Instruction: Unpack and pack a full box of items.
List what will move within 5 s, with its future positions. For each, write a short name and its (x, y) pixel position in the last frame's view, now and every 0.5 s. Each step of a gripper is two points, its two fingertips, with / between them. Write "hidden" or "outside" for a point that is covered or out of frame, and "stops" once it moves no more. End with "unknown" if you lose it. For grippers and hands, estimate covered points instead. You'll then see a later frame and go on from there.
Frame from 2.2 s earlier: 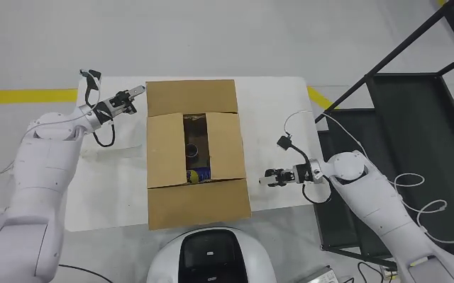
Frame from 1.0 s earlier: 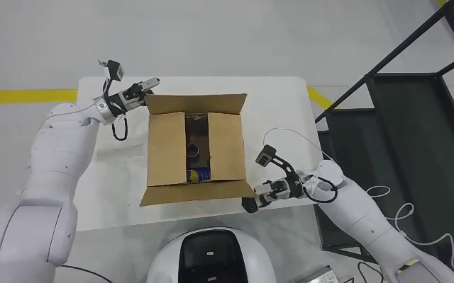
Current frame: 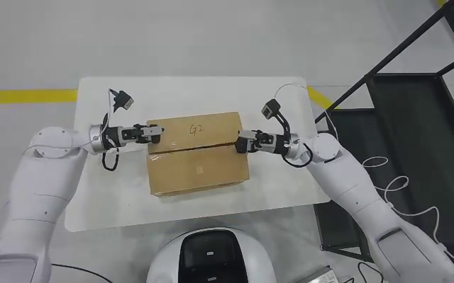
brown cardboard box: (198, 154) (198, 154) (198, 154) (198, 153) (201, 152) (210, 150) (215, 148) stops
clear packing tape strip: (119, 151) (119, 153) (119, 155) (123, 151) (137, 130) (151, 118) (160, 118) (156, 124) stops
robot's left gripper: (162, 133)/(162, 130) (152, 128)/(137, 125) (143, 148)/(135, 148) (148, 165)/(150, 166) (156, 151)/(159, 149) (168, 144)/(172, 141) (164, 139)/(165, 134) (143, 138)/(137, 129) (127, 118)/(117, 102) (128, 119)/(119, 103) (127, 128)/(112, 109)
robot's right gripper: (241, 132)/(235, 143) (229, 127)/(229, 141) (229, 127)/(230, 139) (229, 127)/(230, 139) (235, 121)/(236, 135) (247, 111)/(246, 127) (267, 98)/(257, 115) (278, 110)/(263, 122) (257, 131)/(253, 141) (251, 129)/(252, 139) (251, 129)/(252, 139)

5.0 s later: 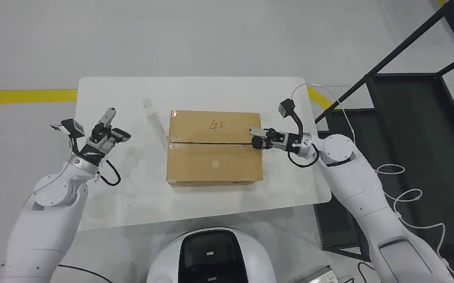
clear packing tape strip: (156, 124) (156, 124) (156, 124) (156, 124) (156, 124) (156, 124) (156, 124) (154, 124) (149, 129) (154, 130) (165, 131)
robot's left gripper: (127, 128)/(112, 109) (133, 143)/(116, 122) (133, 143)/(116, 122) (136, 148)/(118, 125) (141, 152)/(120, 128) (152, 147)/(134, 122) (156, 140)/(140, 117) (152, 123)/(149, 120) (139, 122)/(139, 122) (145, 125)/(145, 125) (168, 128)/(168, 128)

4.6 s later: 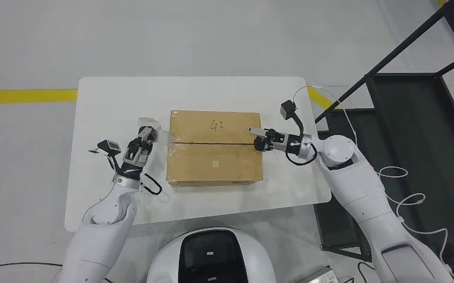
brown cardboard box: (215, 148) (215, 148) (215, 148) (215, 148) (216, 148) (219, 149) (223, 150) (225, 151) stops
clear packing tape strip: (156, 130) (167, 132) (169, 132) (172, 130) (178, 128) (184, 130) (189, 132) (198, 136) (212, 145) (214, 149) (214, 151)
robot's left gripper: (150, 125)/(150, 125) (171, 129)/(171, 129) (172, 129)/(172, 129) (175, 126)/(175, 126) (189, 126)/(190, 126) (204, 133)/(204, 133) (209, 135)/(209, 135) (202, 139)/(219, 136) (216, 137)/(237, 138) (227, 133)/(246, 132) (196, 126)/(207, 127)
robot's right gripper: (251, 129)/(254, 141) (251, 129)/(254, 141) (251, 129)/(254, 141) (251, 129)/(254, 141) (251, 129)/(254, 141) (251, 129)/(254, 141) (251, 128)/(254, 141) (302, 103)/(283, 119) (332, 102)/(305, 118) (343, 102)/(314, 118) (316, 121)/(296, 133)

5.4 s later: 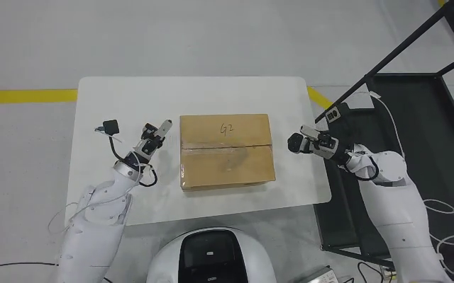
robot's left gripper: (159, 125)/(171, 123) (139, 128)/(151, 126) (115, 134)/(117, 129) (110, 139)/(111, 134) (102, 144)/(107, 136) (86, 142)/(88, 134) (97, 144)/(100, 137) (98, 145)/(101, 139) (100, 145)/(106, 140) (104, 145)/(111, 139) (104, 145)/(112, 139)
robot's right gripper: (304, 127)/(287, 140) (266, 138)/(262, 147) (236, 144)/(240, 149) (220, 142)/(228, 148) (195, 145)/(207, 155) (166, 139)/(182, 151) (160, 133)/(180, 146) (170, 134)/(192, 148) (189, 127)/(210, 145) (209, 122)/(230, 142) (223, 120)/(244, 141)

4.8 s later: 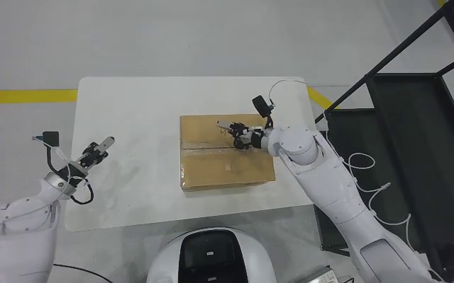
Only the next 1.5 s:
robot's left gripper: (105, 144)/(113, 139) (104, 144)/(111, 139) (108, 144)/(115, 138) (112, 137)/(113, 130)
robot's right gripper: (217, 121)/(239, 141) (236, 121)/(255, 143) (263, 118)/(277, 145) (312, 107)/(304, 132)

